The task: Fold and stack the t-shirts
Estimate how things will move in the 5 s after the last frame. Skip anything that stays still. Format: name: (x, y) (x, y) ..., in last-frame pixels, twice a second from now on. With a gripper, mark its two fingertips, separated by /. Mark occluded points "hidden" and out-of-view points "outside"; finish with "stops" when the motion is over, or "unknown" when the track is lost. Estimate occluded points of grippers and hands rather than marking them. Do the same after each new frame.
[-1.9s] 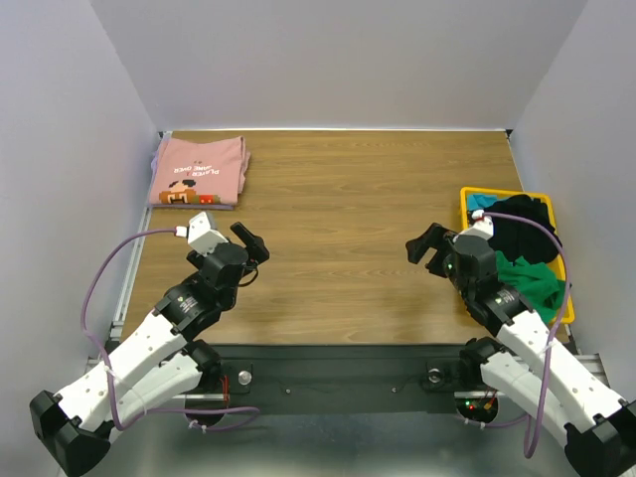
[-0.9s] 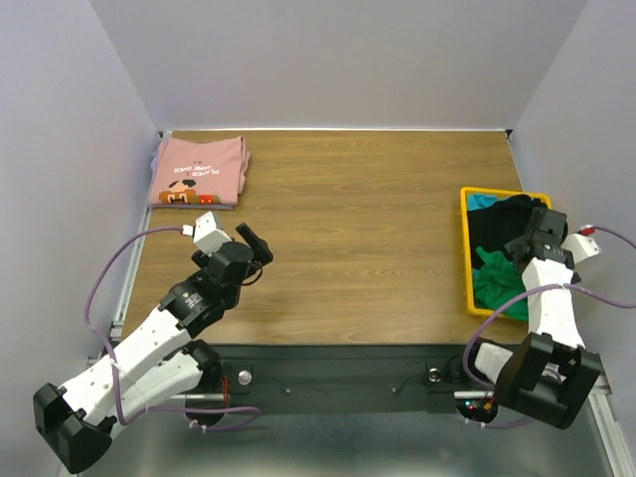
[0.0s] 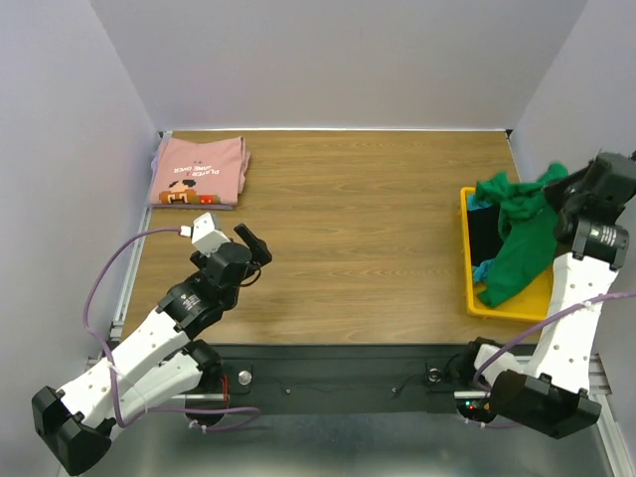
green t-shirt: (521, 233) (412, 169) (318, 230) (343, 241) (343, 241) (343, 241) (330, 239) (301, 229) (317, 269) (333, 278) (336, 277)
robot's left gripper: (232, 259)/(261, 242) (229, 262)/(257, 243) (221, 275)/(245, 251) (231, 266)/(256, 243) (254, 247)/(280, 229) (275, 230)/(275, 230) (240, 204)/(240, 204) (132, 195)/(132, 195) (152, 188)/(152, 188) (227, 234)/(227, 234) (223, 233)/(223, 233)
robot's right gripper: (553, 181)/(554, 182) (381, 119)/(382, 119) (377, 200)/(400, 201) (379, 233)/(413, 235) (343, 253)/(373, 255) (360, 246)/(362, 246) (398, 217)/(398, 217) (474, 166)/(474, 167) (474, 151)/(475, 151) (399, 208)/(431, 214) (350, 284)/(382, 280)

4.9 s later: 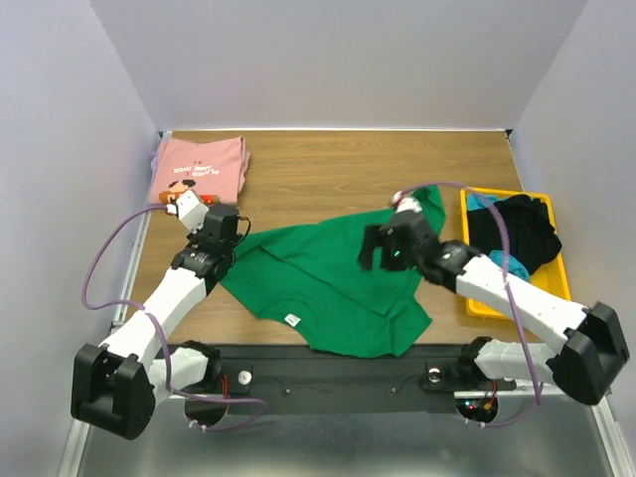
green t-shirt: (336, 277) (336, 276) (333, 275) (325, 274) (321, 274) (320, 274) (319, 274) (318, 274) (312, 270) (320, 226) (304, 227)
robot's left gripper: (223, 232)/(223, 232) (216, 234)/(216, 234) (209, 234)/(209, 234) (198, 229)/(198, 229) (197, 229)/(197, 229) (197, 227)/(197, 227) (196, 225)/(196, 225) (197, 224)/(197, 224) (196, 217)/(196, 217) (156, 151)/(156, 151) (39, 176)/(39, 176)
robot's right gripper: (360, 258)/(392, 258) (365, 310)/(398, 304) (370, 304)/(399, 299) (364, 291)/(389, 289) (365, 300)/(380, 298) (370, 295)/(372, 295) (367, 293)/(372, 292) (365, 287)/(365, 287) (385, 240)/(385, 240) (464, 146)/(464, 146) (515, 125)/(515, 125)

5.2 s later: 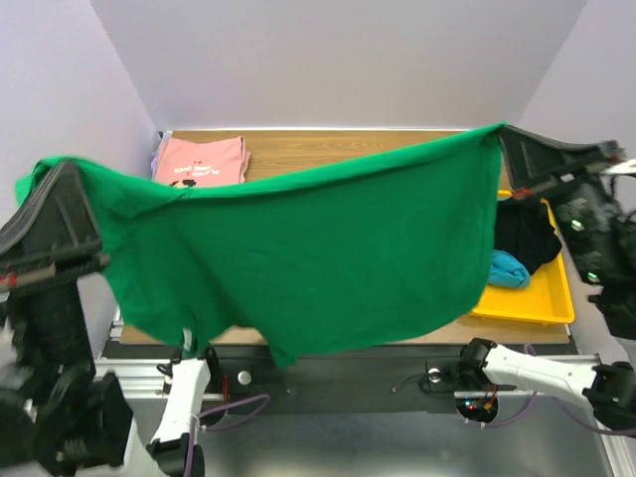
green t-shirt: (288, 246) (305, 245) (336, 223) stops
robot's left gripper: (67, 156)/(67, 156) (233, 127)/(233, 127) (267, 125)/(296, 118) (256, 166)/(288, 156) (250, 275)/(277, 258) (256, 322)/(285, 310) (270, 323)/(274, 322) (272, 309)/(272, 309) (271, 303)/(271, 303) (276, 296)/(276, 296) (279, 278)/(279, 278)
robot's right gripper: (493, 122)/(493, 122) (437, 146)/(437, 146) (428, 144)/(458, 155) (416, 181)/(446, 194) (415, 231)/(442, 246) (416, 235)/(442, 251) (419, 234)/(446, 251) (426, 256)/(453, 274) (427, 274)/(452, 295) (429, 276)/(441, 286) (435, 278)/(435, 278)

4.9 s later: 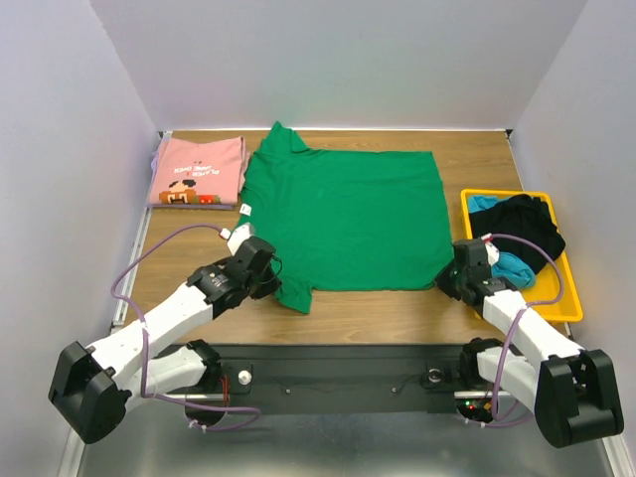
green t-shirt: (338, 221) (339, 213) (340, 203) (339, 199) (339, 199) (339, 199) (339, 199) (339, 197) (339, 196) (338, 203) (336, 232)
robot's left gripper: (278, 281)/(278, 281) (278, 248)/(278, 248) (270, 210)/(270, 210) (260, 195)/(281, 182) (264, 204)/(292, 190) (284, 224)/(307, 213) (294, 223)/(297, 221) (301, 196)/(301, 196) (286, 187)/(315, 185) (263, 229)/(292, 222) (254, 270)/(281, 255)
robot's right gripper: (435, 280)/(435, 280) (433, 256)/(433, 256) (429, 229)/(429, 229) (425, 211)/(426, 211) (409, 203)/(436, 219) (402, 222)/(428, 237) (403, 220)/(429, 235) (403, 219)/(429, 234) (403, 219)/(429, 234) (404, 224)/(430, 239) (411, 259)/(434, 277)

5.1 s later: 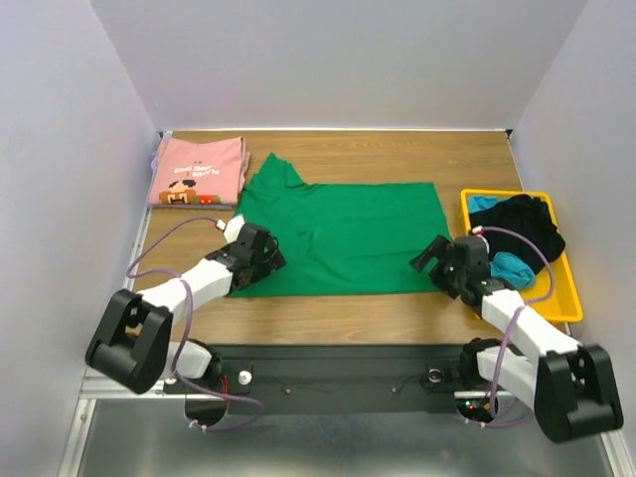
green t-shirt: (336, 236) (340, 248) (340, 248) (340, 248) (340, 248) (340, 248) (340, 248) (342, 251) (343, 253) (346, 258) (346, 264)
robot's left gripper: (254, 276)/(281, 261) (248, 283)/(277, 266) (259, 185)/(288, 168) (258, 157)/(283, 148) (269, 163)/(280, 160) (275, 168)/(275, 168) (272, 168)/(272, 168) (271, 190)/(271, 190) (269, 201)/(269, 201) (267, 216)/(267, 216) (257, 237)/(257, 237)
robot's right gripper: (412, 264)/(435, 283) (415, 270)/(438, 289) (414, 231)/(440, 250) (414, 230)/(441, 247) (415, 231)/(442, 248) (413, 200)/(441, 216) (416, 180)/(437, 190) (420, 187)/(437, 194) (429, 194)/(429, 194) (435, 201)/(435, 201) (443, 214)/(443, 214)

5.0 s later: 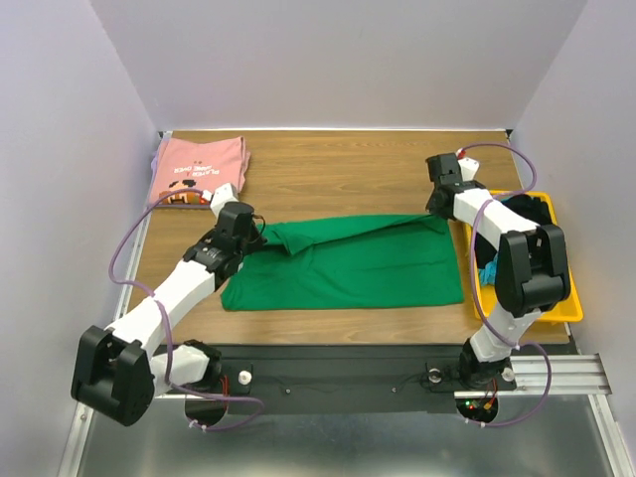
green t-shirt: (346, 263) (344, 267) (344, 267) (344, 267) (344, 267) (342, 267) (339, 267) (339, 267) (339, 267) (346, 255) (328, 251)
robot's left gripper: (258, 233)/(258, 233) (243, 280)/(270, 263) (246, 268)/(271, 249) (261, 260)/(286, 243) (264, 265)/(289, 249) (260, 264)/(284, 247) (257, 262)/(280, 244) (253, 265)/(278, 248) (266, 253)/(292, 238) (289, 222)/(316, 211) (335, 173)/(361, 167)
robot's right gripper: (442, 212)/(442, 212) (437, 237)/(456, 245) (349, 255)/(371, 254) (301, 274)/(312, 272) (290, 271)/(297, 270) (296, 268)/(296, 268) (310, 279)/(311, 279) (316, 274)/(347, 270) (372, 229)/(403, 235) (381, 245)/(410, 253) (320, 312)/(349, 308)

